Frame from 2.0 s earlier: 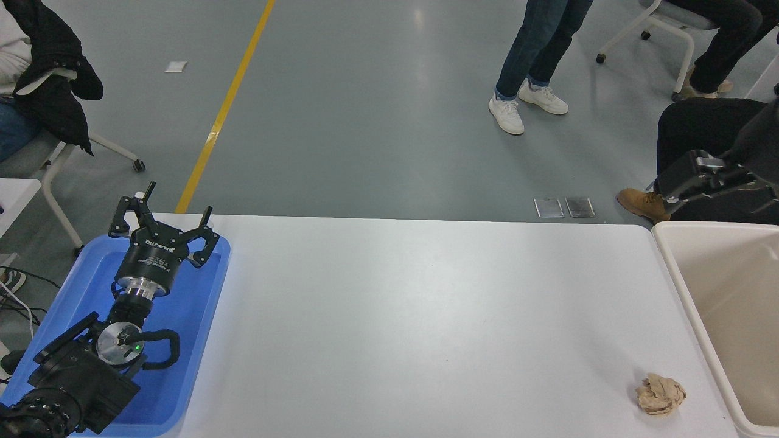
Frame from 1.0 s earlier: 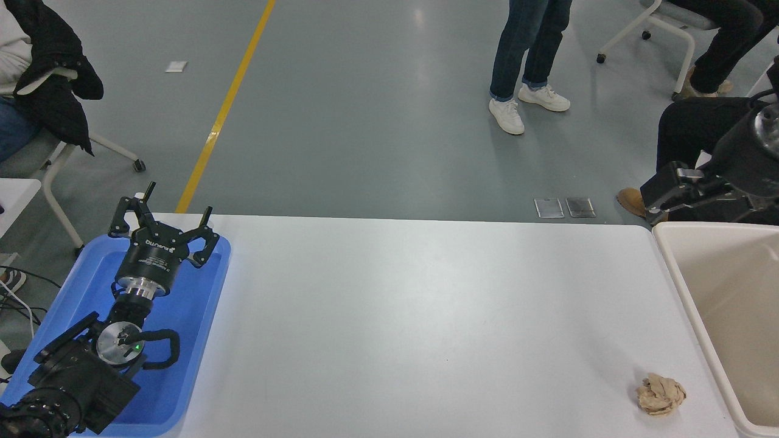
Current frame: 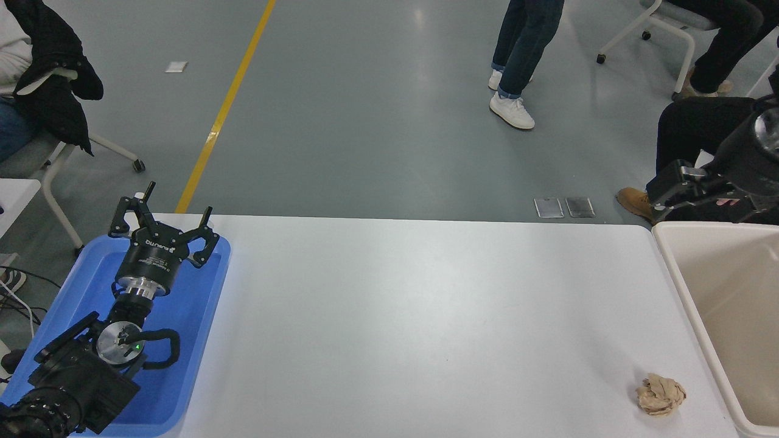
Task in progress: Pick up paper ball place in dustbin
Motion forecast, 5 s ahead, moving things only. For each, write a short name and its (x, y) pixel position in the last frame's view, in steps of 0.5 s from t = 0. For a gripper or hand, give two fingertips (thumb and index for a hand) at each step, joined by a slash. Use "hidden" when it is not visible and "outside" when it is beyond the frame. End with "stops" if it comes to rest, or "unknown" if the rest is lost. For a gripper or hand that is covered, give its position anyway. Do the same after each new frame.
crumpled brown paper ball: (661, 394) (661, 394) (661, 394) (661, 394) (661, 394) (661, 394) (660, 395) (658, 403) (659, 411) (676, 388) (708, 316)
robot's right gripper: (660, 213)/(733, 216) (674, 188)/(748, 194) (674, 206)/(747, 212) (672, 249)/(739, 261) (666, 308)/(727, 326) (667, 350)/(727, 372) (660, 370)/(718, 396) (651, 385)/(701, 410) (658, 409)/(658, 409) (673, 386)/(673, 386) (708, 294)/(708, 294)

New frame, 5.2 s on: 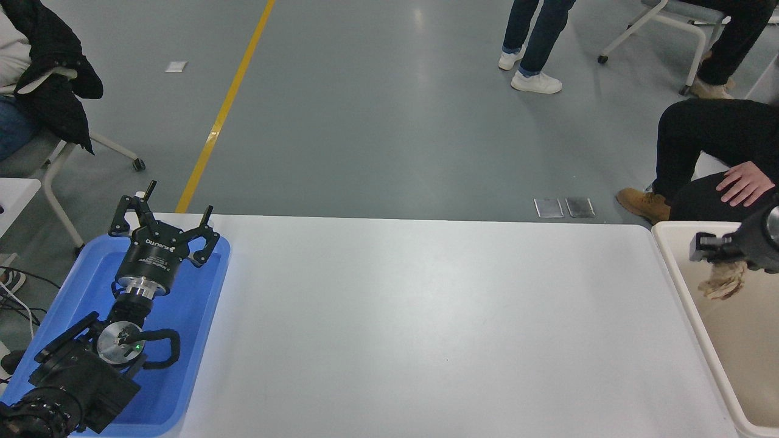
crumpled brown paper ball: (723, 279) (756, 232) hidden hidden hidden hidden hidden hidden hidden hidden hidden
human hand on the right: (725, 173)/(717, 189) (725, 173)/(717, 189) (725, 172)/(716, 188) (724, 170)/(716, 186) (725, 172)/(717, 187) (727, 173)/(718, 189) (726, 175)/(718, 189) (721, 176)/(713, 184) (726, 185)/(713, 192) (740, 204)/(730, 211) outside
human hand on the left: outside outside outside outside outside outside outside outside (750, 135)/(741, 138) (769, 140)/(761, 154) outside
robot's right gripper: (725, 258)/(725, 258) (752, 216)/(752, 216) outside outside outside outside outside (735, 241)/outside (654, 204)/(699, 231) (571, 178)/(588, 220) (582, 175)/(568, 220)

